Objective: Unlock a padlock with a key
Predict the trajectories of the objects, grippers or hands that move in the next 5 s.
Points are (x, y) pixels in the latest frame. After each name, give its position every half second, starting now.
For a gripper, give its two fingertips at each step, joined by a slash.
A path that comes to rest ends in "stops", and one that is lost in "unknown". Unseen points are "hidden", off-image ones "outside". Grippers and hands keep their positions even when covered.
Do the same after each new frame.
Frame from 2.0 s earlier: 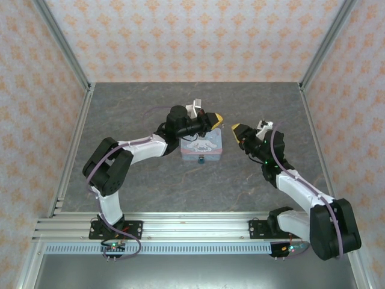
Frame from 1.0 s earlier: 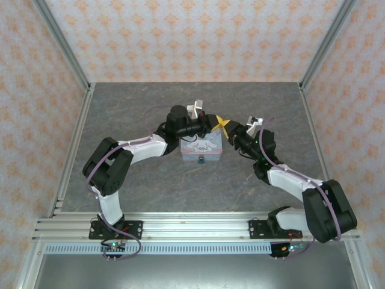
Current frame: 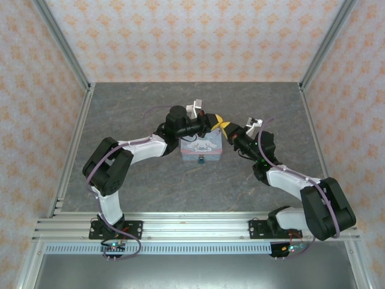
small metal keys on ring: (220, 127) (218, 129) (215, 131) (212, 132) (211, 134) (211, 134) (211, 134) (211, 134) (211, 134) (211, 133) (217, 136)
robot's left gripper: (223, 120)/(223, 120) (198, 122)/(205, 113) (190, 164)/(201, 164) (191, 166)/(201, 167) (197, 159)/(206, 160) (203, 156)/(211, 157) (205, 156)/(213, 156) (207, 155)/(212, 153) (205, 156)/(209, 155) (206, 156)/(207, 156) (202, 156)/(202, 156)
robot's right gripper: (219, 126)/(219, 126) (219, 129)/(219, 129) (215, 128)/(215, 128) (209, 131)/(209, 131) (208, 133)/(208, 133) (208, 133)/(208, 133) (208, 133)/(208, 133) (208, 133)/(208, 133) (209, 133)/(209, 133) (209, 133)/(209, 133) (215, 128)/(215, 128)

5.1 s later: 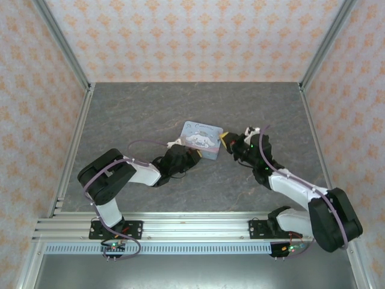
small blue padlock: (199, 155) (201, 152) (202, 150) (203, 149) stops
small metal keys on ring: (220, 137) (212, 163) (209, 163) (207, 159) (207, 157) stops
robot's left gripper: (200, 155)/(201, 155) (202, 153)/(202, 153) (203, 151)/(203, 150) (204, 149)/(204, 149) stops
robot's right gripper: (218, 137)/(218, 137) (212, 165)/(212, 165) (209, 164)/(209, 164) (207, 160)/(207, 160) (206, 158)/(206, 158) (208, 155)/(208, 155) stops

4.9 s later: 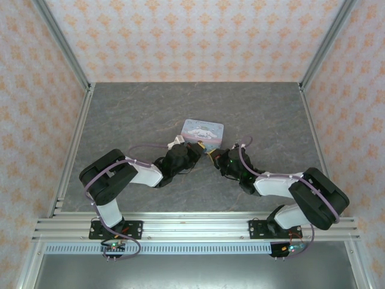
robot's right gripper: (206, 154)/(206, 154) (207, 151)/(207, 151) (206, 149)/(206, 149) (204, 149)/(204, 149) (203, 148)/(203, 150) (206, 145)/(210, 153) (207, 152)/(216, 153) (203, 166)/(210, 163) (201, 163)/(207, 159) (202, 160)/(203, 159) (201, 162)/(211, 158)

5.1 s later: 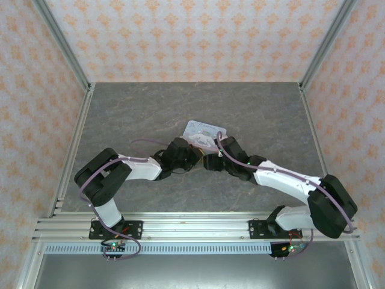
light blue cartoon tin box: (203, 140) (202, 142) (201, 138) (201, 135) (201, 131) (200, 129) (200, 129) (199, 128) (200, 129) (201, 131) (203, 132)
small blue padlock: (202, 153) hidden hidden hidden hidden (199, 148) hidden (198, 147) (200, 147) (204, 148) (209, 149)
small metal keys on ring: (203, 158) hidden hidden hidden hidden (196, 153) (195, 154) (196, 154) (198, 153) (202, 154) (205, 154)
robot's left gripper: (204, 155)/(204, 155) (198, 161)/(201, 159) (194, 164)/(205, 155) (187, 151)/(200, 143) (170, 130)/(185, 123) (166, 129)/(182, 123) (166, 130)/(181, 123) (166, 129)/(181, 123) (167, 133)/(183, 128) (174, 140)/(191, 138) (173, 140)/(190, 139)
robot's right gripper: (202, 163)/(212, 159) (198, 164)/(207, 165) (205, 145)/(212, 148) (211, 151)/(217, 154) (199, 154)/(204, 156) (196, 150)/(200, 151) (193, 147)/(197, 148) (194, 147)/(194, 147) (202, 151)/(202, 151) (205, 152)/(205, 152) (206, 152)/(206, 152)

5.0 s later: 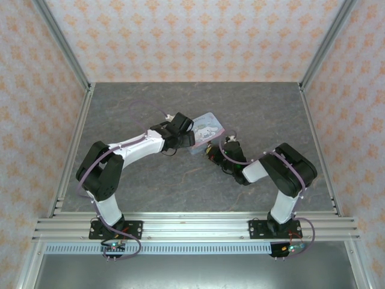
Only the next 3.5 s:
small blue padlock: (209, 149) (212, 145) (223, 146) (235, 160) (238, 163) stops
small metal keys on ring: (205, 154) (209, 149) (220, 151) (230, 163) (232, 166) stops
robot's left gripper: (173, 140)/(190, 139) (176, 139)/(192, 138) (176, 139)/(193, 138) (172, 139)/(190, 138) (138, 126)/(159, 121) (103, 140)/(126, 133) (108, 138)/(129, 134) (116, 135)/(137, 134)
robot's right gripper: (206, 152)/(206, 152) (210, 145)/(210, 145) (221, 150)/(221, 150) (235, 155)/(244, 161) (242, 139)/(260, 149) (268, 122)/(291, 129) (261, 136)/(282, 138) (259, 132)/(280, 134)

